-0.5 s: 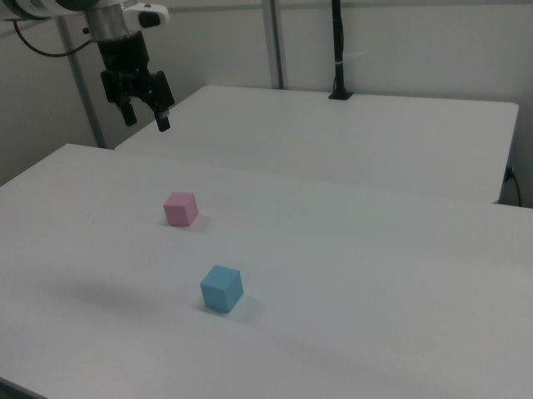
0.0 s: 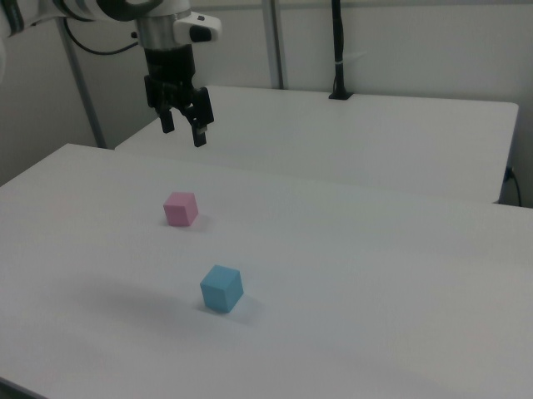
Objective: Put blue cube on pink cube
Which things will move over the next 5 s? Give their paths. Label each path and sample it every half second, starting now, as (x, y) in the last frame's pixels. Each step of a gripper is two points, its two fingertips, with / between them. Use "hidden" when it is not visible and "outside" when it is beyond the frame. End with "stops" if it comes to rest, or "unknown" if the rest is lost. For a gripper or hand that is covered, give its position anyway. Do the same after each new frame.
black robot gripper: (168, 131)/(200, 145) (164, 131)/(196, 145) (161, 131)/(193, 144) (158, 132)/(190, 146) (155, 138)/(190, 150) (152, 148)/(191, 157) (149, 157)/(193, 163) (165, 190)/(209, 195) (186, 230)/(229, 234) (194, 253)/(232, 258) (198, 272)/(231, 280)

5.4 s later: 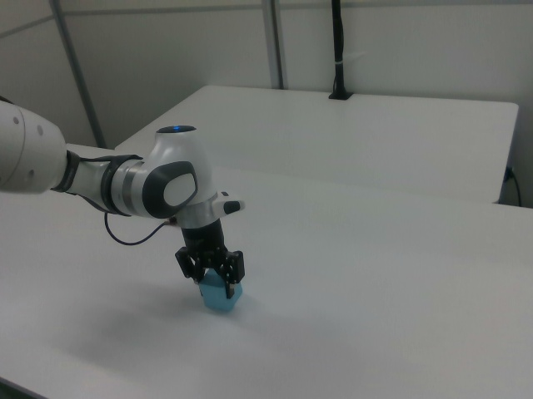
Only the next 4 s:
blue cube: (221, 289) (206, 243) (193, 212) (182, 193) (170, 175) (170, 178) (171, 183) (172, 188) (172, 188)
black robot gripper: (202, 287)/(230, 297) (186, 240)/(215, 251) (174, 208)/(201, 220) (164, 191)/(188, 201) (155, 173)/(176, 182) (153, 175)/(177, 183) (152, 179)/(178, 185) (150, 180)/(179, 184) (141, 155)/(172, 160)

